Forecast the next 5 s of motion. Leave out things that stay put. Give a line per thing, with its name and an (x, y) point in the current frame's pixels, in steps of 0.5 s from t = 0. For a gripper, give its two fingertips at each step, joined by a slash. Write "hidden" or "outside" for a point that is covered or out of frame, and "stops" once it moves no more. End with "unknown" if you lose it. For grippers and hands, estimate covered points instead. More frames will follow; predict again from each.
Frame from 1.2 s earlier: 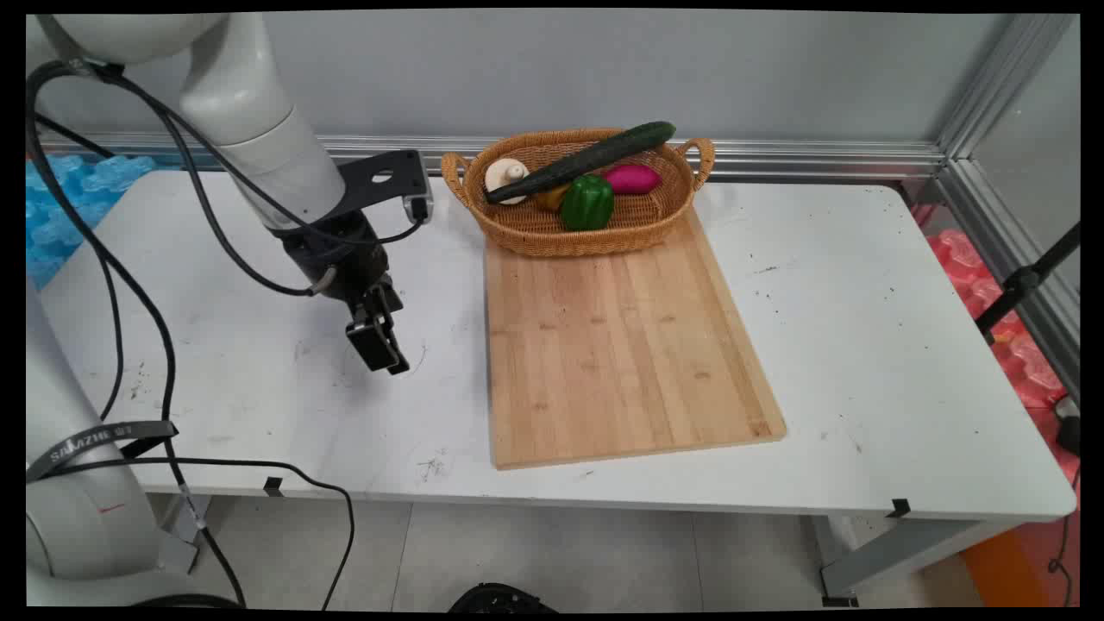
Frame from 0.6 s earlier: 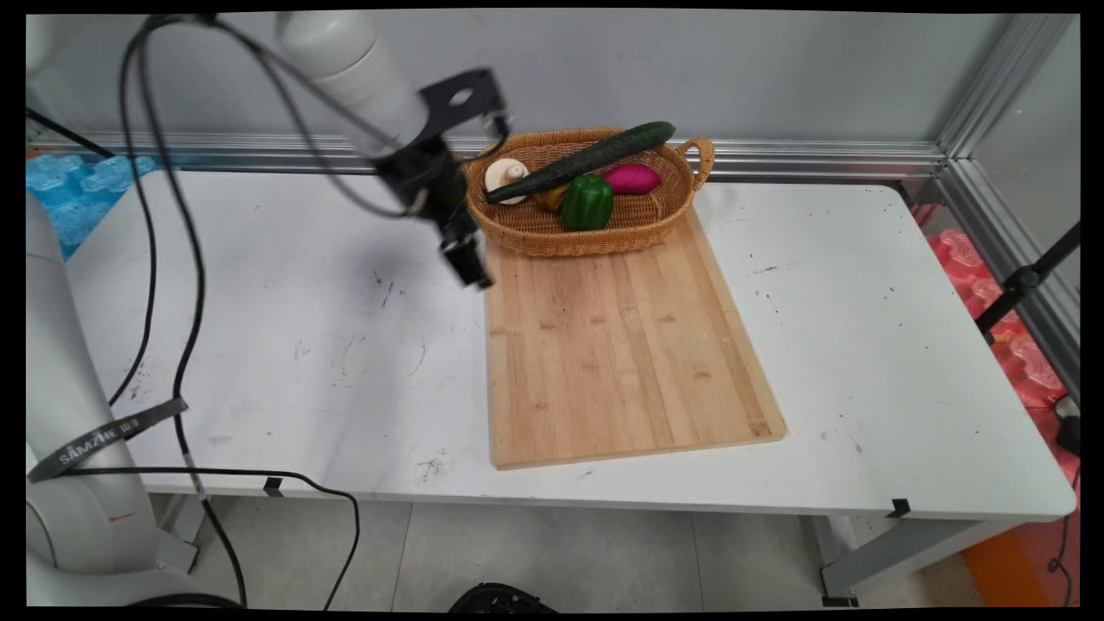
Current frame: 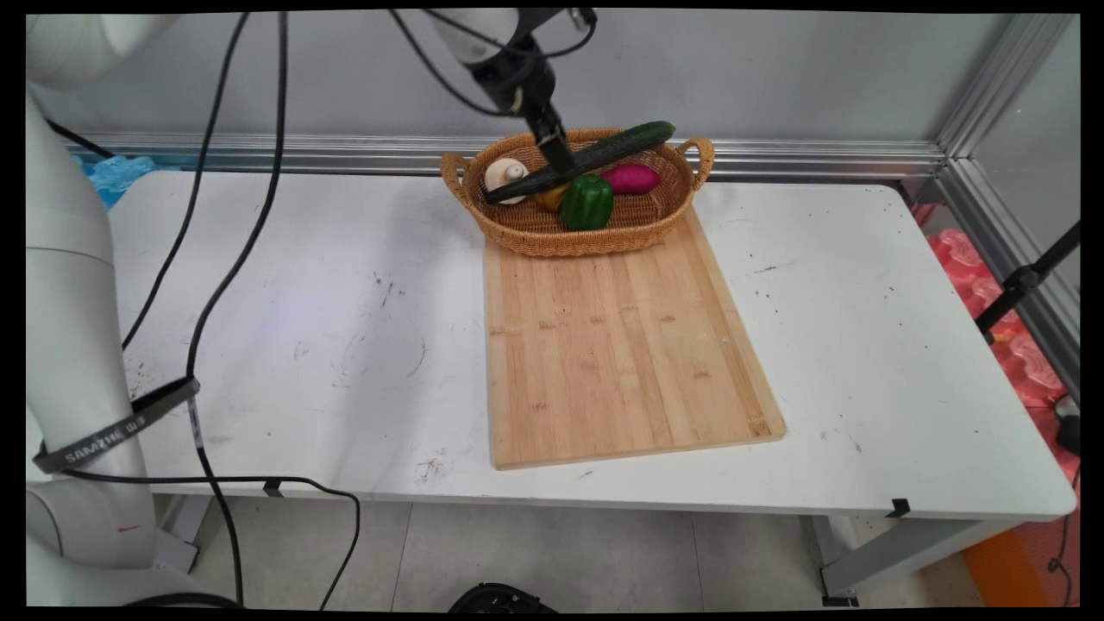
long green cucumber: (583, 160) (583, 160) (583, 160) (583, 160) (583, 160) (586, 157) (599, 138) (613, 121) (644, 130) (641, 187) (624, 258)
black robot gripper: (569, 169)/(559, 167) (591, 143)/(580, 142) (599, 145)/(588, 145) (600, 152)/(590, 148) (602, 160)/(592, 151) (606, 162)/(596, 150) (617, 143)/(607, 131) (630, 126)/(620, 114) (665, 132)/(653, 119) (666, 192)/(656, 176) (650, 269)/(641, 250)

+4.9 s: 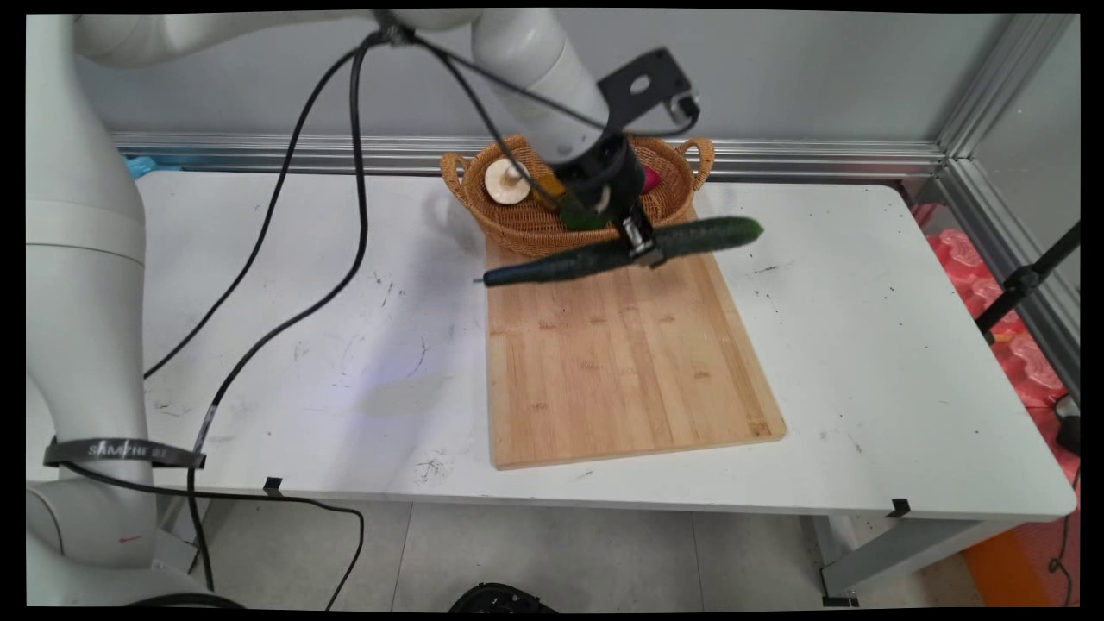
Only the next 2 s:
long green cucumber: (624, 252) (618, 301) (619, 334) (623, 359) (626, 378)
black robot gripper: (652, 262)/(642, 243) (640, 313)/(633, 292) (638, 347)/(632, 326) (640, 374)/(634, 351) (642, 393)/(637, 369)

